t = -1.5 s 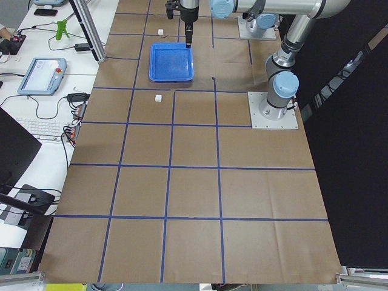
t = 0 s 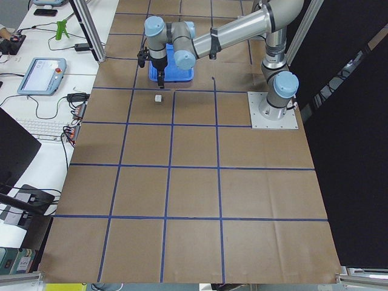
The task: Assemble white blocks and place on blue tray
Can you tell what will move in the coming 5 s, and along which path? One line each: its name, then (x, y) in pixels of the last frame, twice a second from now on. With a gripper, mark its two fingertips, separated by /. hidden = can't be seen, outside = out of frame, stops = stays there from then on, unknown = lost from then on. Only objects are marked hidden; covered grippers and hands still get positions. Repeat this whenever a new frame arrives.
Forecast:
white block: (158, 98) (158, 98) (158, 98) (162, 84) (166, 70) (169, 59) (171, 61) (173, 63) stops
right gripper: (161, 89)/(161, 83) (159, 94)/(159, 89) (157, 100)/(158, 96) (160, 85)/(163, 82) (163, 70)/(168, 68) (166, 58)/(173, 57) (167, 60)/(175, 60) (169, 63)/(177, 62) (176, 54)/(186, 50) (184, 43)/(196, 35) (189, 39)/(199, 30)
left gripper: outside outside outside outside outside (157, 14)/(168, 14) (156, 20)/(168, 20) (155, 26)/(167, 26) (156, 29)/(166, 29) stops

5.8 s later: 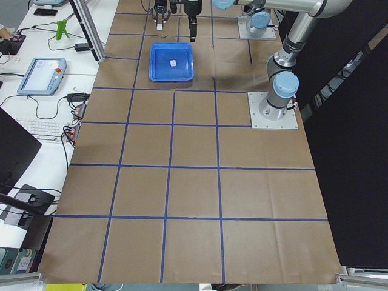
white block: (159, 27) (162, 38) (164, 49) (169, 54) (173, 59) stops
left gripper: (156, 26)/(163, 26) (159, 37)/(165, 37) (161, 48)/(168, 48) (166, 53)/(172, 53) (170, 58)/(177, 58) stops

